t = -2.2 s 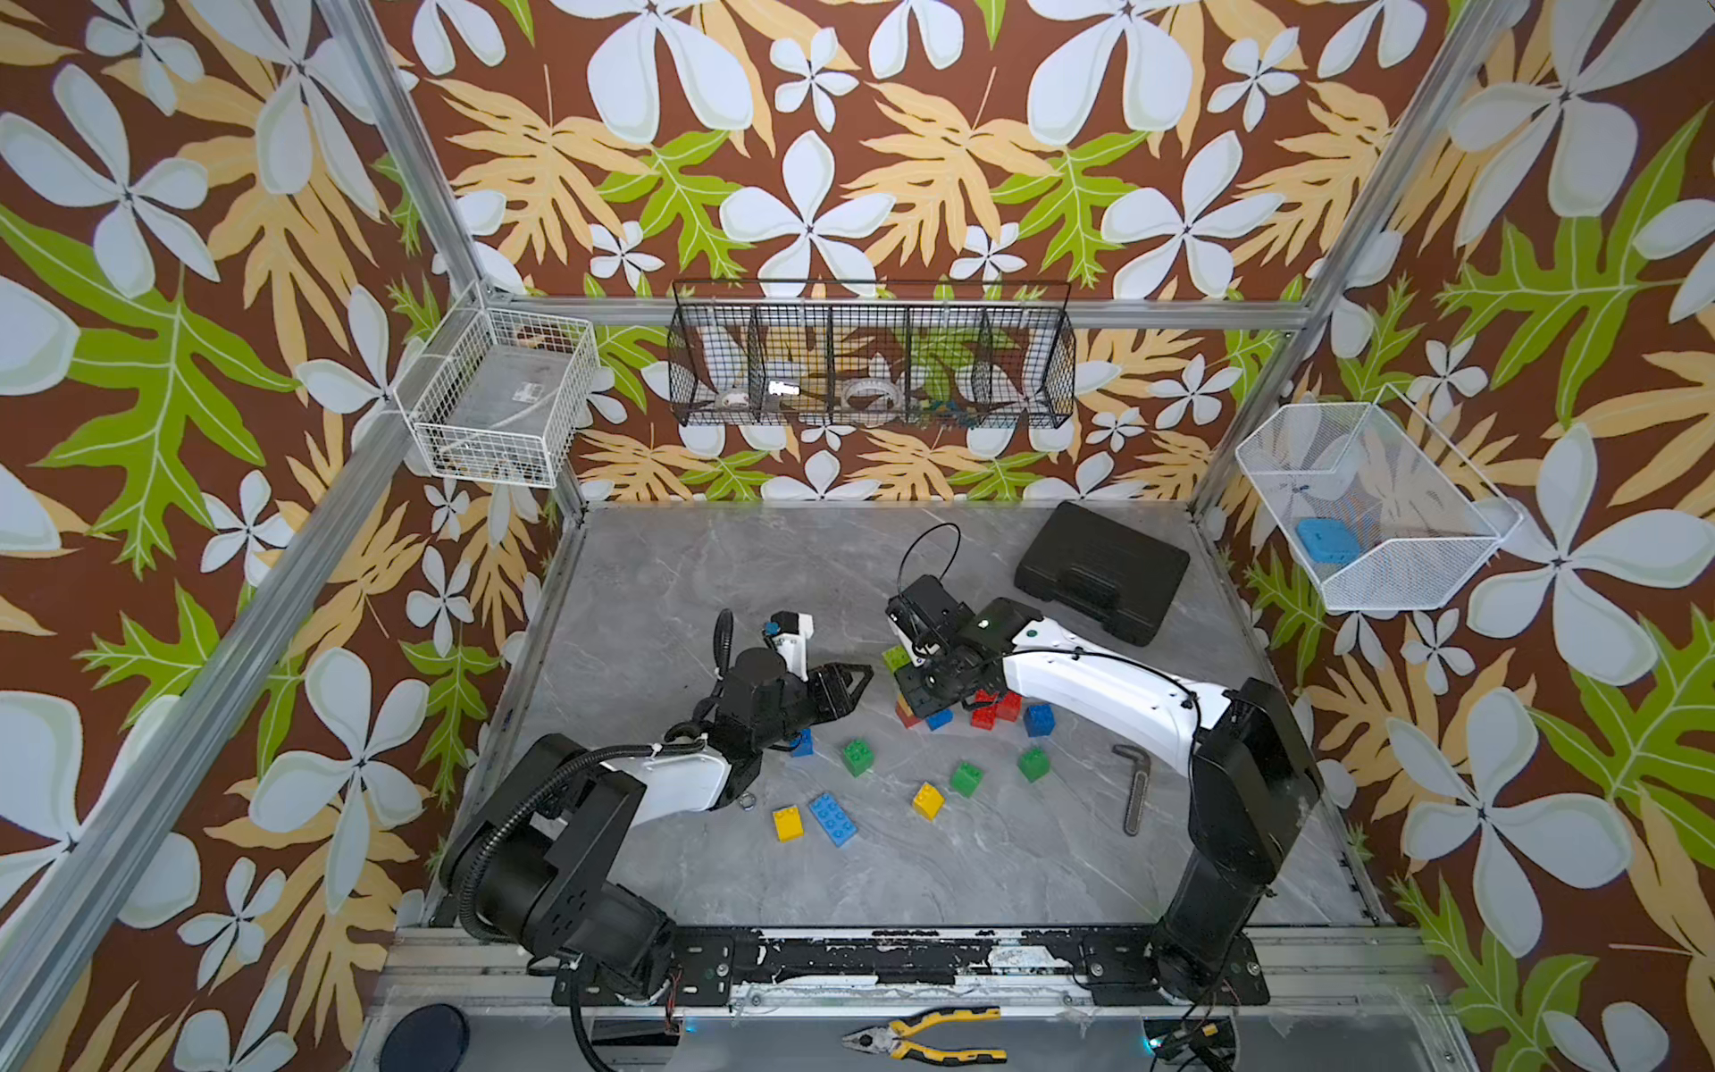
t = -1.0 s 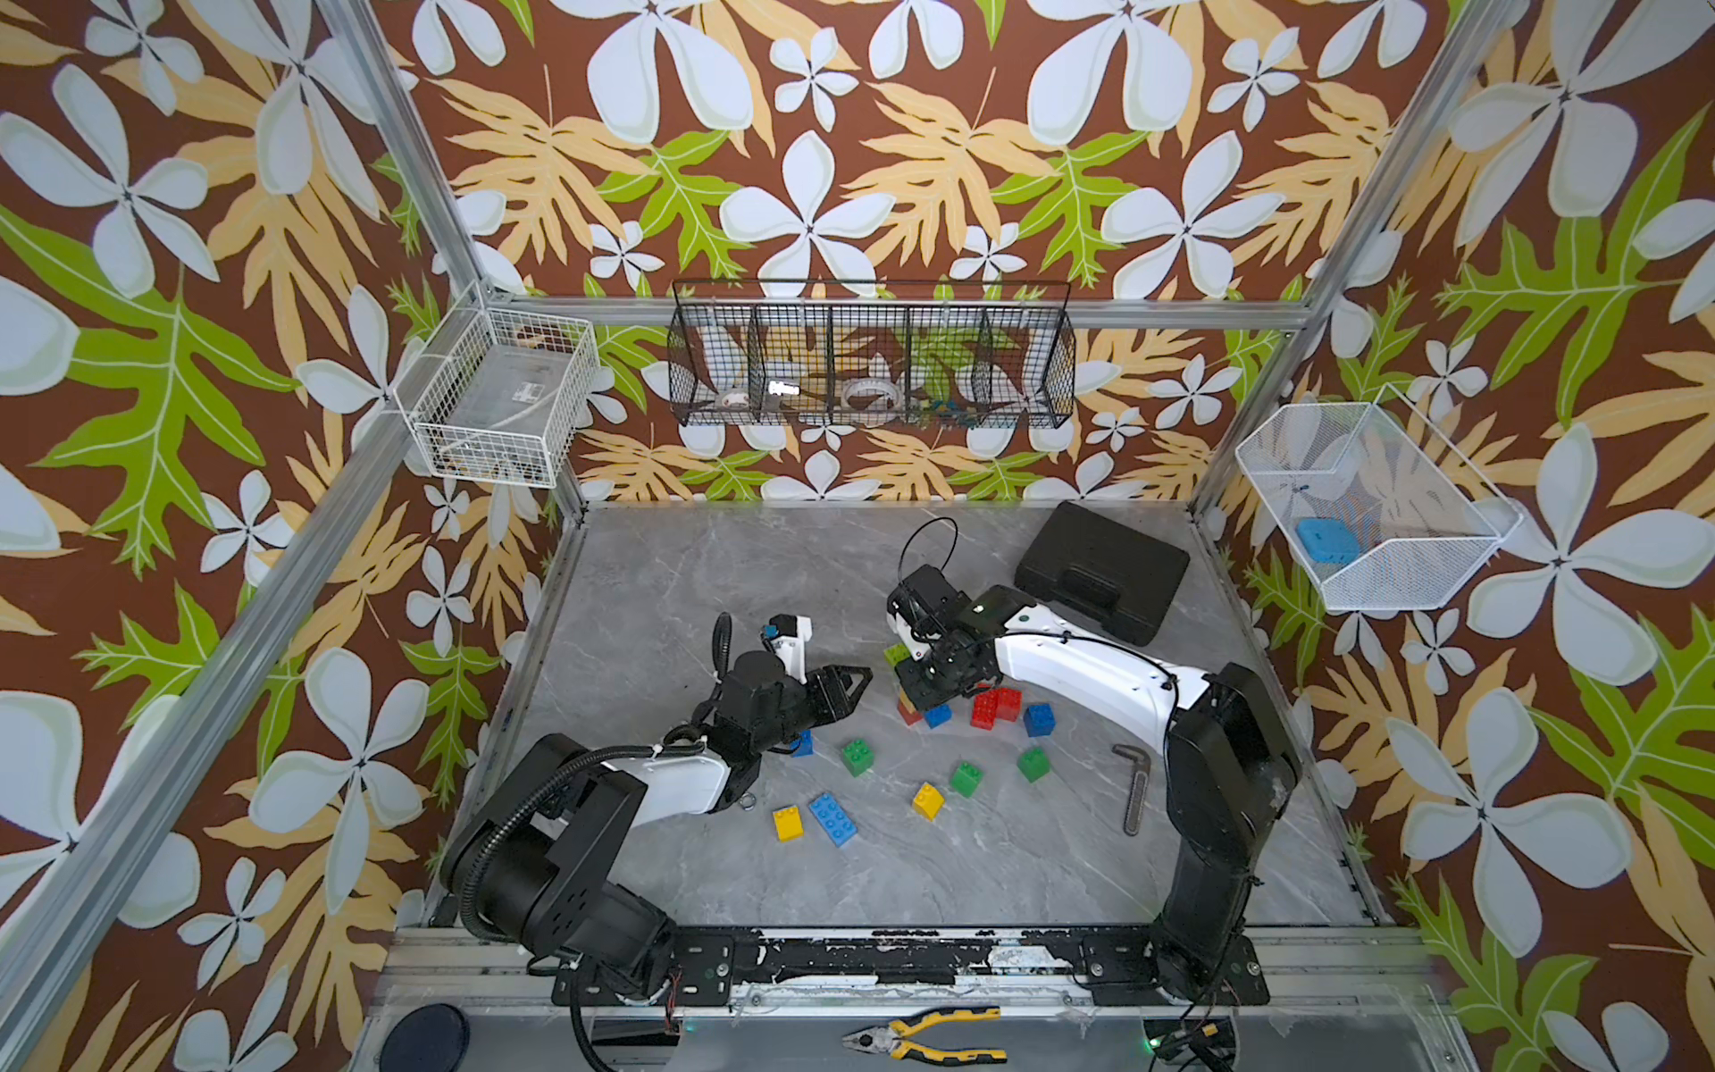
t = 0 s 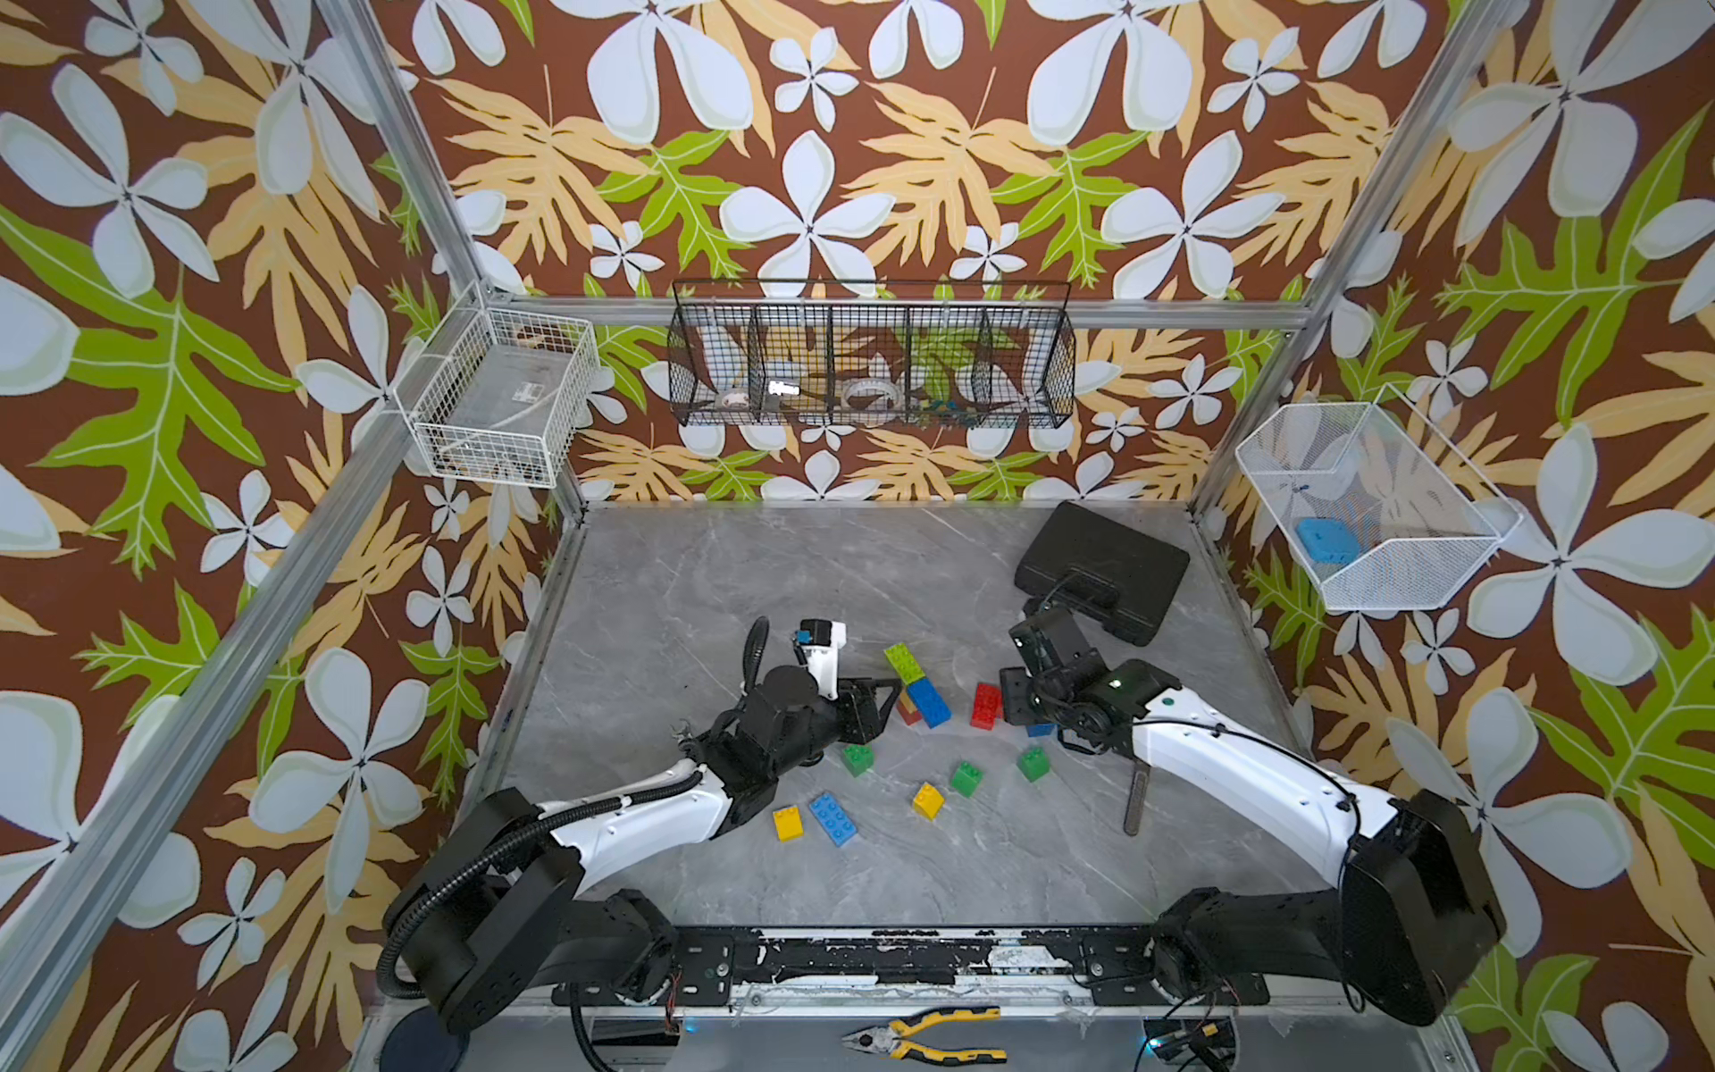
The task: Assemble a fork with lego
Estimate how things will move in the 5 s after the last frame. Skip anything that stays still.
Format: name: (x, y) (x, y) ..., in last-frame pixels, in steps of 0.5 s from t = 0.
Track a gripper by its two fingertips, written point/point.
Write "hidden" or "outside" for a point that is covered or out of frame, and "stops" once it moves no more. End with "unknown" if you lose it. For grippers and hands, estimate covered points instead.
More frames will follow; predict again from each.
robot's left gripper: (873, 682)/(899, 684) (943, 693)/(972, 702) (945, 693)/(973, 702) (948, 688)/(977, 698) (892, 664)/(918, 666) (862, 681)/(882, 676) stops
robot's right gripper: (1002, 690)/(1042, 686) (1022, 726)/(1062, 722) (1022, 720)/(1050, 716) (1022, 714)/(1044, 711) (1013, 659)/(1035, 655) (926, 666)/(945, 657) (910, 677)/(929, 668) stops

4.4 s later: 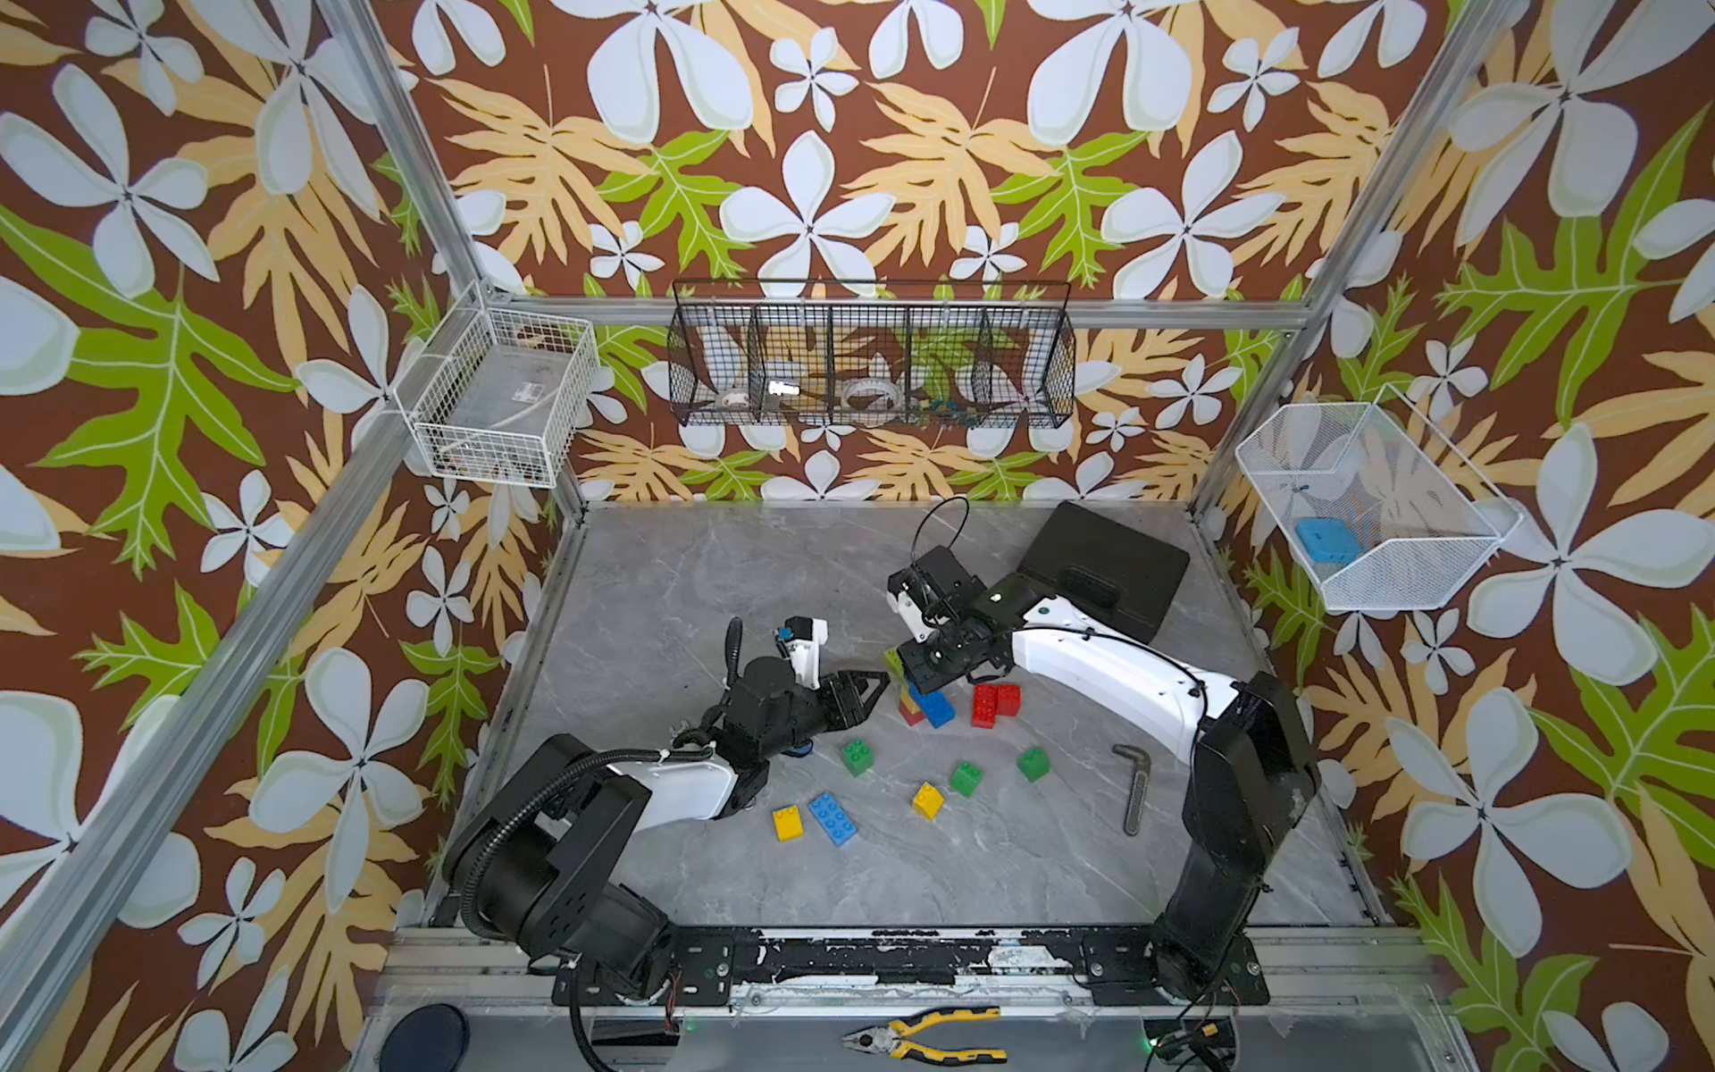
robot's left gripper: (867, 682)/(888, 678) (871, 685)/(891, 681) (871, 686)/(891, 682) (872, 686)/(892, 682) (867, 687)/(887, 683) (881, 686)/(905, 687) (945, 760)/(974, 771) (957, 758)/(986, 769) (956, 754)/(985, 764) (954, 752)/(983, 762) (936, 719)/(964, 725)
robot's right gripper: (911, 675)/(929, 666) (912, 678)/(930, 668) (914, 682)/(931, 671) (914, 686)/(930, 674) (904, 691)/(946, 662) (948, 663)/(1007, 643) (1015, 740)/(1064, 743) (1010, 751)/(1051, 748) (1005, 759)/(1036, 753) (1013, 760)/(1039, 756) (1020, 732)/(1041, 729)

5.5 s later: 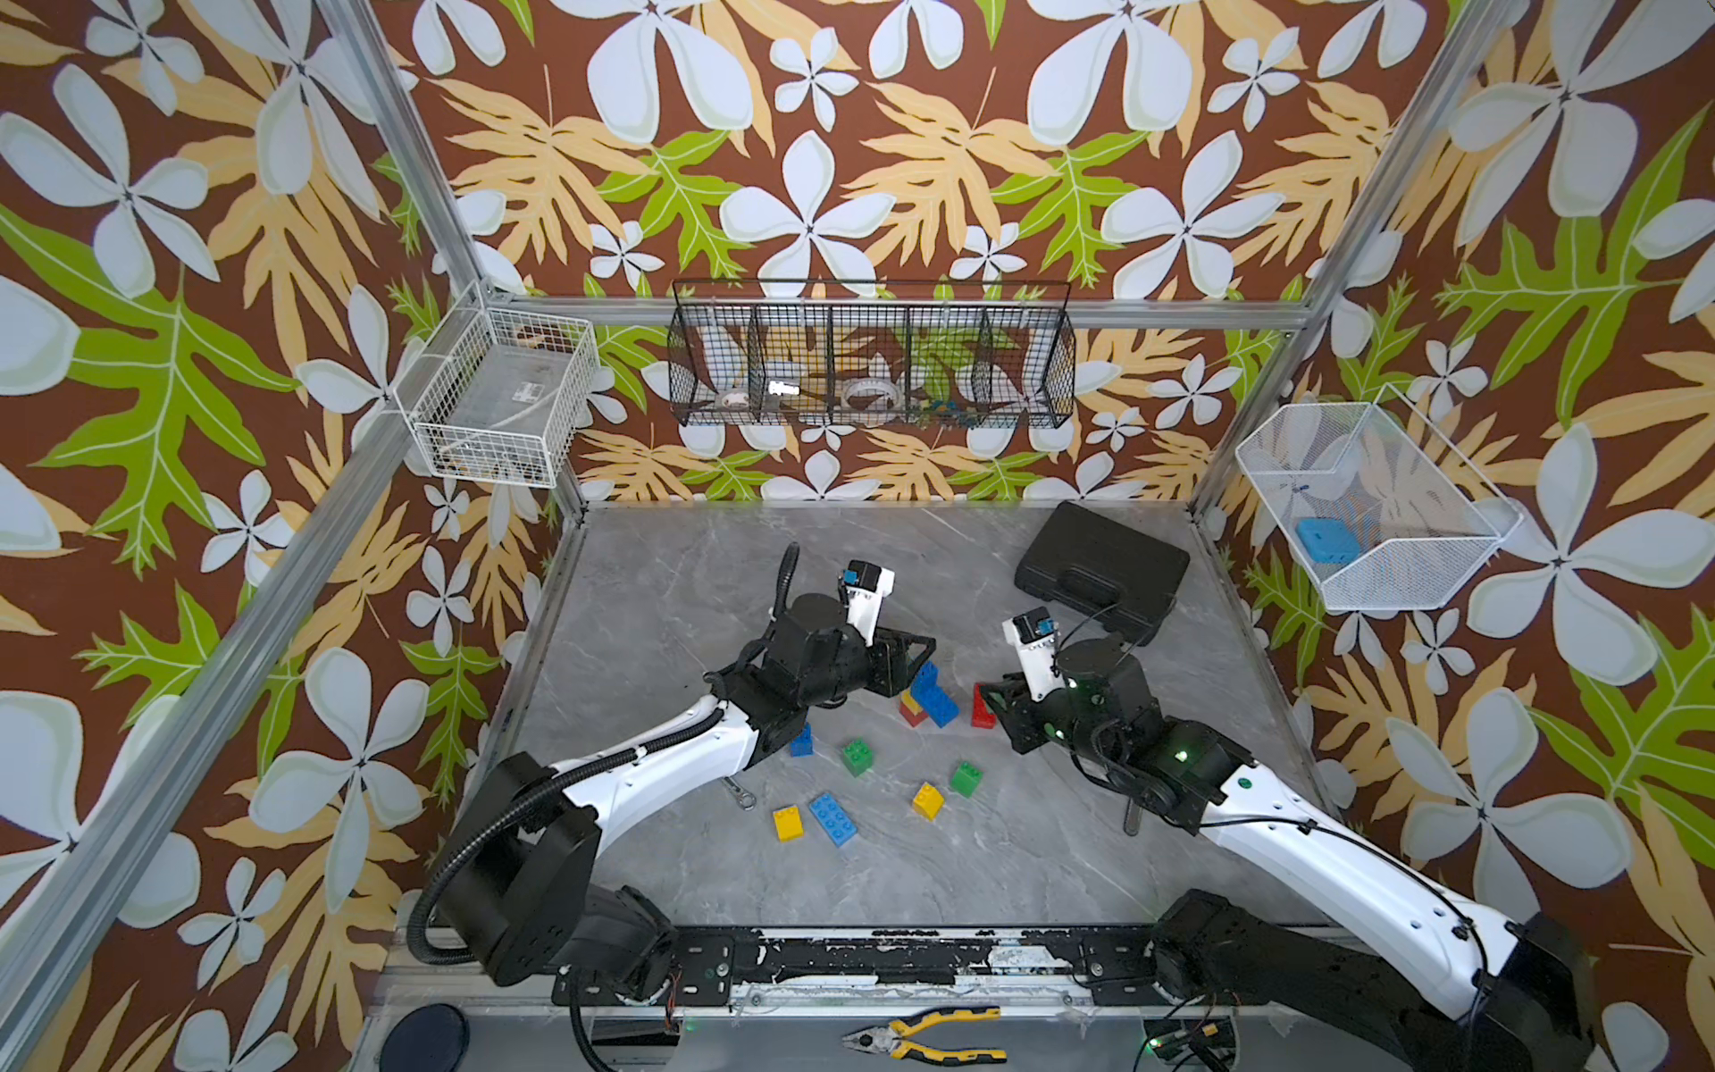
robot's right gripper: (984, 689)/(1002, 681) (972, 694)/(991, 685) (970, 693)/(989, 684) (965, 688)/(982, 677) (954, 706)/(970, 692) (941, 705)/(955, 690) (932, 709)/(946, 695) stops

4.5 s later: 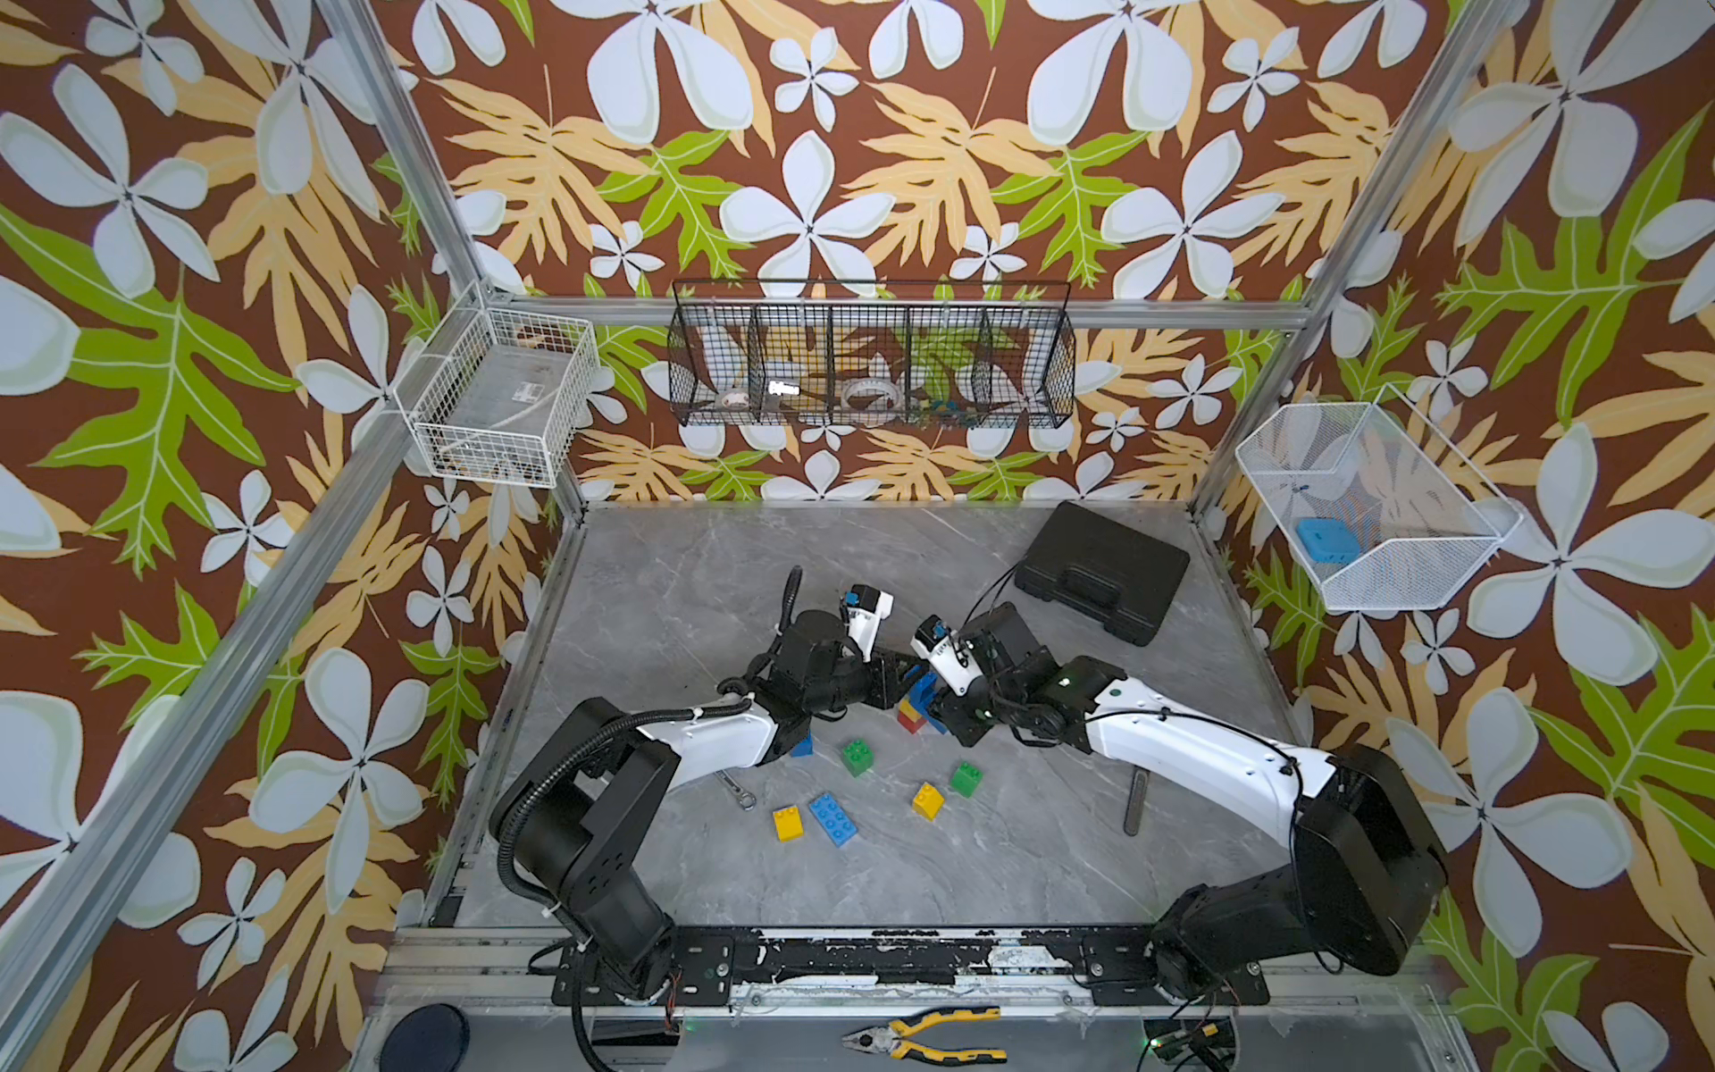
robot's left gripper: (917, 666)/(927, 668) (916, 666)/(926, 668) (916, 666)/(925, 668) (912, 666)/(922, 668) (912, 668)/(922, 670) (913, 665)/(924, 667) (915, 658)/(928, 659) (878, 641)/(894, 642) (864, 646)/(880, 647) stops
robot's right gripper: (930, 710)/(945, 697) (930, 712)/(945, 700) (931, 711)/(946, 698) (927, 711)/(942, 698) (920, 699)/(973, 658) (973, 752)/(1025, 723) (982, 758)/(1036, 752) (956, 755)/(1004, 766) (959, 767)/(1000, 775) (971, 774)/(1003, 778) (979, 775)/(1001, 777)

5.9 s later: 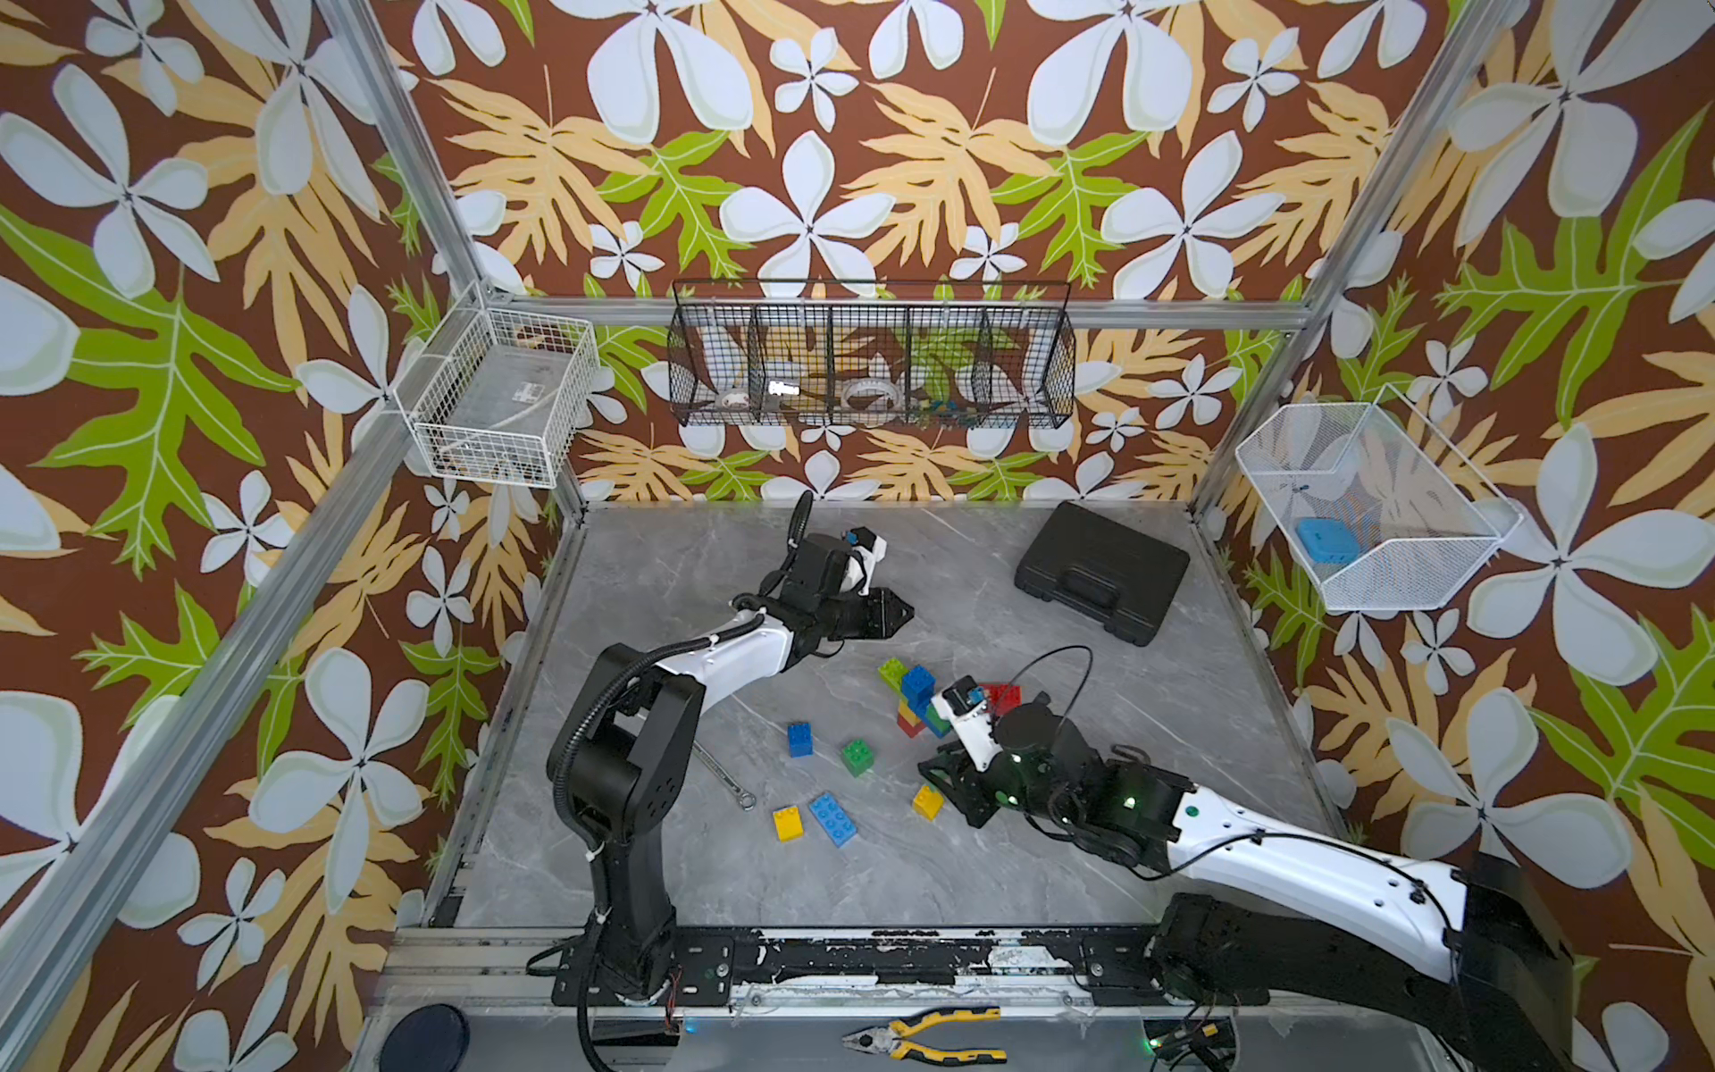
green square brick: (941, 713) hidden hidden (949, 690) (933, 680) (914, 673) (906, 673) (901, 673) (898, 675) (898, 675) hidden
robot's left gripper: (904, 612)/(914, 612) (910, 638)/(920, 638) (899, 659)/(910, 659) (884, 677)/(895, 677) (881, 709)/(892, 709) (882, 737)/(893, 737) (891, 747)/(901, 747) (898, 749)/(915, 749) (902, 752)/(928, 750) (890, 718)/(911, 720) (913, 660)/(927, 662)
robot's right gripper: (922, 767)/(938, 753) (912, 759)/(929, 748) (943, 739)/(962, 732) (958, 719)/(978, 715) (953, 695)/(972, 692) (934, 690)/(951, 683) (935, 675)/(950, 666) (922, 668)/(936, 657) (960, 652)/(977, 644) (999, 643)/(1018, 636) (1001, 675)/(1020, 668)

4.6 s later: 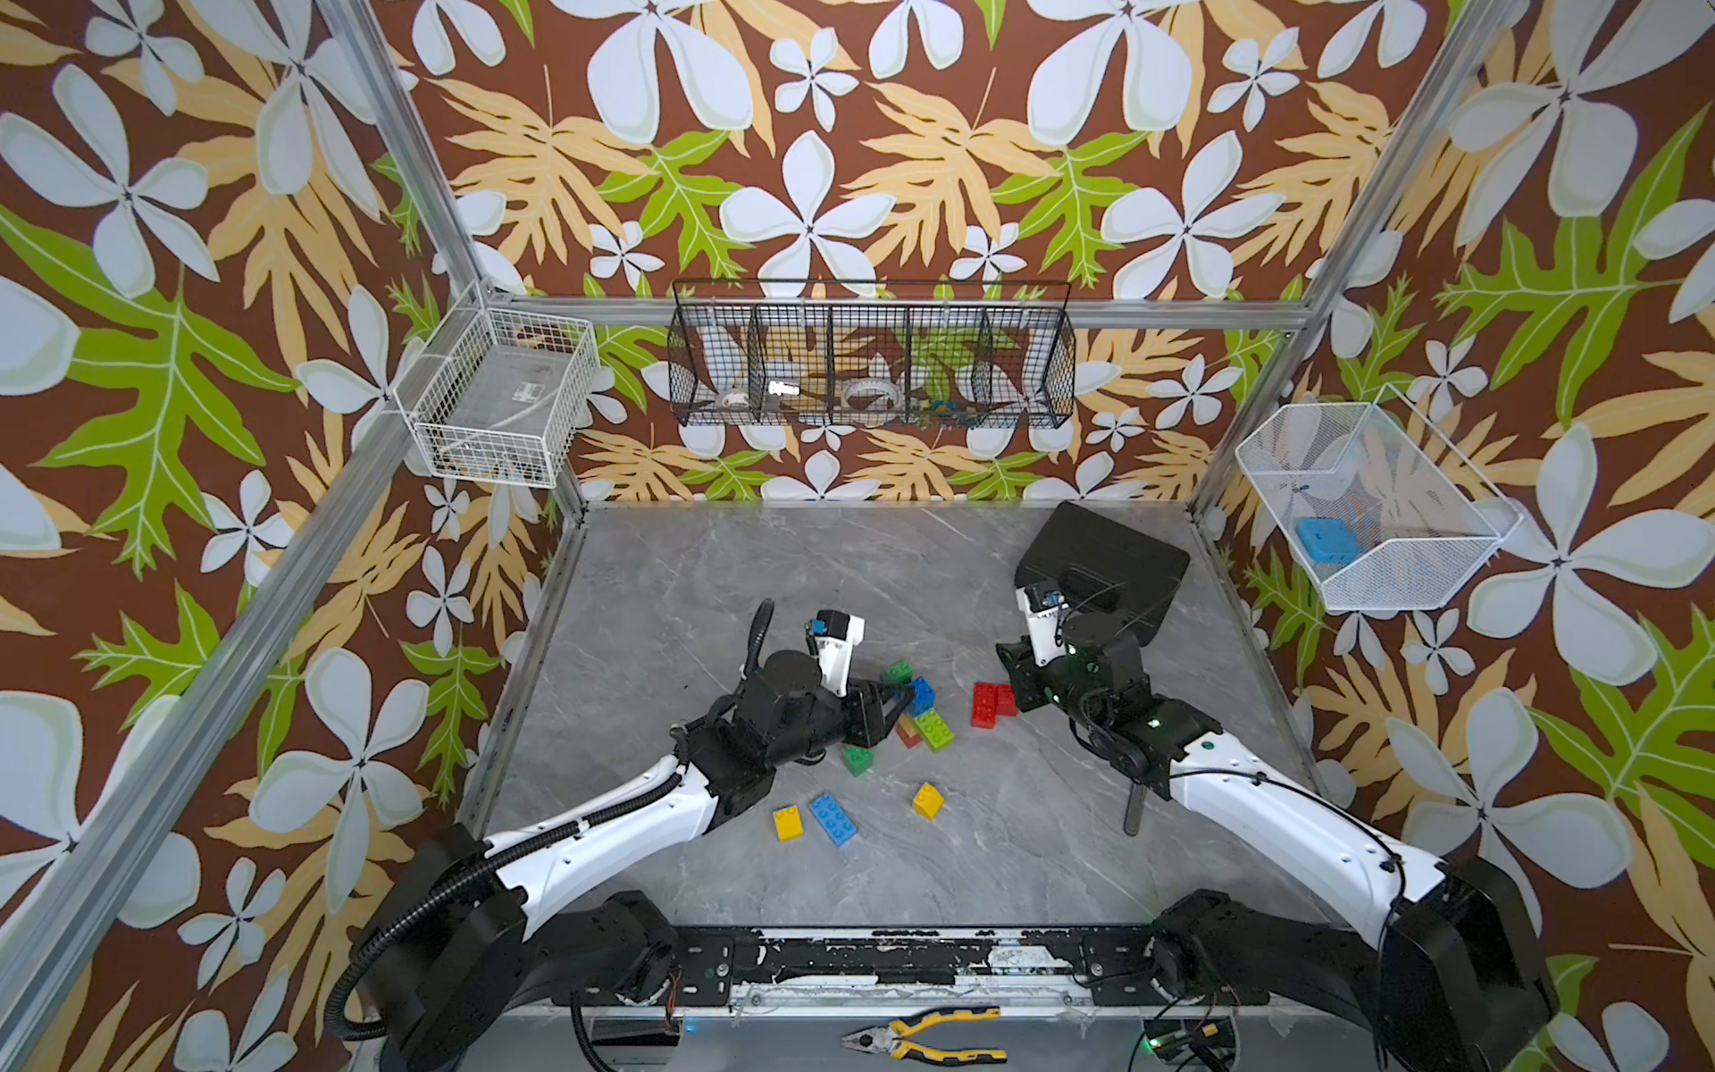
robot's left gripper: (894, 689)/(912, 692) (915, 660)/(927, 663) (918, 667)/(927, 669) (917, 677)/(926, 679) stops
robot's right gripper: (999, 648)/(1019, 641) (1001, 675)/(1020, 667) (1001, 679)/(1019, 671) (988, 688)/(1006, 678) (955, 718)/(970, 704) (939, 726)/(955, 714) (930, 728)/(947, 716) stops

